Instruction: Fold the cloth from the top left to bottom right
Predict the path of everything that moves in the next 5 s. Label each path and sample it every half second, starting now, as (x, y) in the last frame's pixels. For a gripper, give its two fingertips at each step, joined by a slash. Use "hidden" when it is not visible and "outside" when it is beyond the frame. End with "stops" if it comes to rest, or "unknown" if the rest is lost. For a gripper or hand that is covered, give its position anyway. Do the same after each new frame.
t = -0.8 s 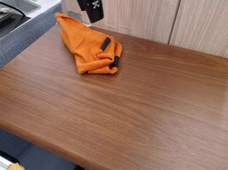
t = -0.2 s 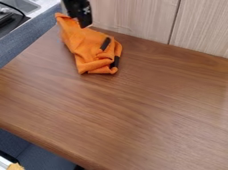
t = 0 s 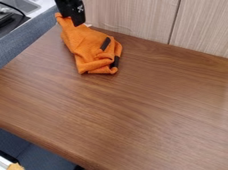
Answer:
orange cloth: (91, 49) (91, 49) (92, 49) (92, 49) (93, 50) (93, 49) (96, 47) (106, 48) (111, 58) (109, 62) (108, 62)
black robot gripper: (80, 24)/(66, 16) (69, 19)/(54, 13) (63, 19)/(50, 14) (65, 25)/(56, 22) (68, 32)/(62, 30) (70, 29)/(66, 28) (80, 19)/(77, 18) (99, 18)/(97, 16) (102, 47)/(99, 45) (92, 67)/(90, 65) (86, 73)/(84, 70)

